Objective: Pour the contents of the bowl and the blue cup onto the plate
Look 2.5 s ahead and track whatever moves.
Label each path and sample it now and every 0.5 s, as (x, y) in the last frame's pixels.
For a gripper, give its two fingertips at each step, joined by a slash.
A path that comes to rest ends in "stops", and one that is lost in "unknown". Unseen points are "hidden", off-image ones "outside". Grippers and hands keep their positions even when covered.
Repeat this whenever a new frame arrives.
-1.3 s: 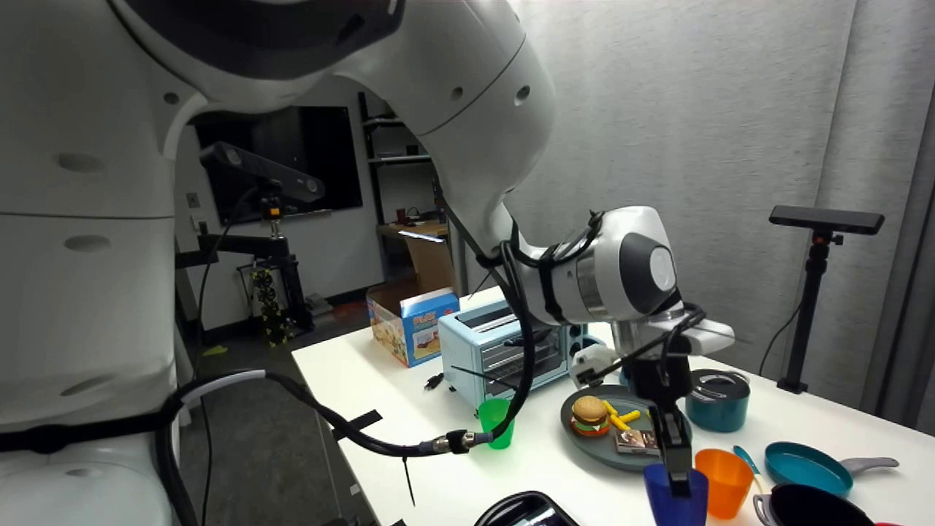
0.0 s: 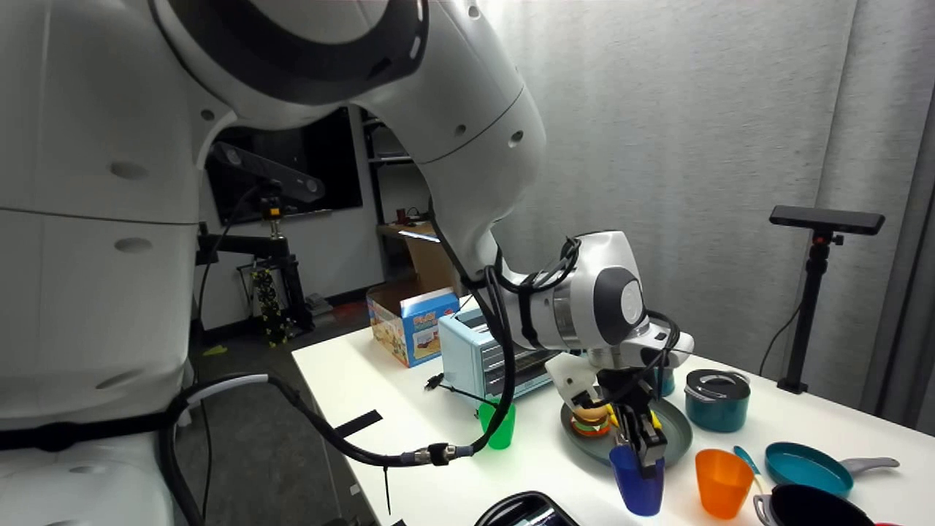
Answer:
blue cup: (638, 479) (631, 483) (623, 486) stops
gripper: (650, 476)/(648, 474) (638, 487)/(636, 485) (629, 497)/(618, 480) (643, 473)/(616, 443) (611, 400)/(582, 384) (584, 376)/(556, 363)

